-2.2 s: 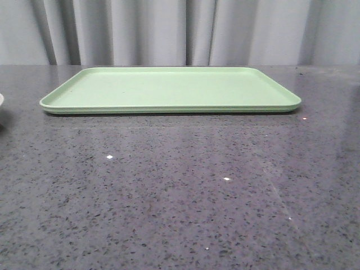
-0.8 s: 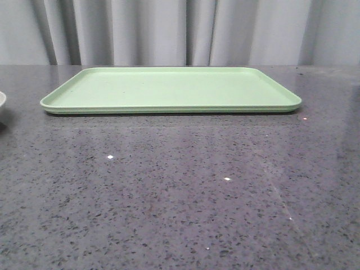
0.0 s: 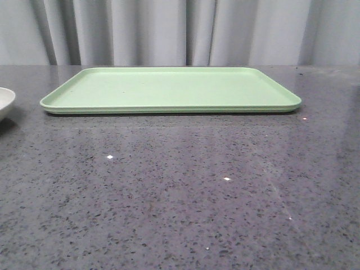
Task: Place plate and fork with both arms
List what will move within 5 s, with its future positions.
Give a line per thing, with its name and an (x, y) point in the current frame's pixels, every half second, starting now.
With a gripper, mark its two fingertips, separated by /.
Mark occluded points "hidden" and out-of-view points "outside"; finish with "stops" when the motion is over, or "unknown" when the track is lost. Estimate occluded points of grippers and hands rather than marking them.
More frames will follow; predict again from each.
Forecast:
pale pink plate: (6, 102) (5, 104) (8, 103) (20, 58) (40, 34) (93, 21) (145, 41) (162, 59) (161, 72) (161, 79) (161, 79)
yellow fork: hidden hidden hidden (7, 43) (41, 27) (112, 12) (165, 36) (178, 56) (176, 69) (175, 76) (175, 78)
light blue spoon: hidden hidden hidden hidden (31, 21) (88, 14) (144, 37) (158, 57) (156, 69) (156, 76) (156, 78)
robot's left gripper: outside outside outside outside outside (24, 33)/(25, 32) (106, 54)/(107, 53) (116, 71)/(117, 70) (115, 86)/(116, 85) stops

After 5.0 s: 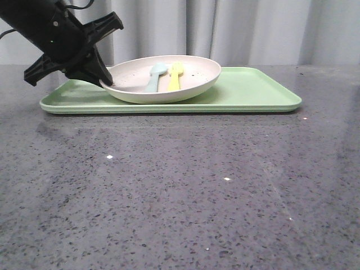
robot's left gripper: (114, 89)/(116, 88) (115, 93)/(116, 92) (108, 97)/(123, 88) (105, 80)/(124, 68) (34, 38)/(58, 28) outside outside outside outside stops
robot's right gripper: outside outside outside outside outside outside outside outside outside (330, 10)/outside (225, 24)/(254, 30)

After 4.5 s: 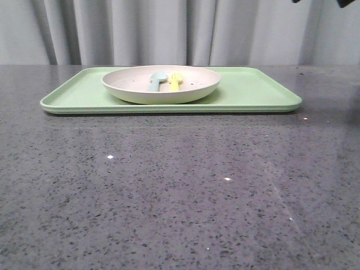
yellow fork: (175, 82) (175, 82) (175, 82) (175, 82) (178, 83) (181, 82) (181, 74) (182, 66) (214, 71) (246, 76) (247, 80)
robot's right gripper: (330, 10)/outside (225, 24)/(254, 30) (178, 68)/(206, 72) (177, 95)/(204, 98) (177, 101)/(203, 103) (186, 102)/(196, 103) (187, 100)/(192, 101) (188, 84)/(193, 85) (245, 67)/(250, 68) (252, 93)/(257, 94) (247, 98)/(251, 99)

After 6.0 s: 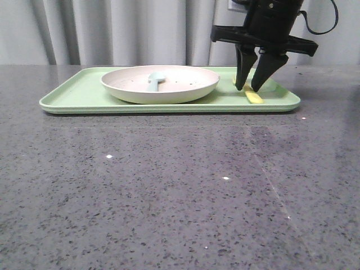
robot's right gripper: (249, 101)/(263, 103) (256, 81)/(275, 83) (312, 37)/(336, 35) outside outside outside outside stops

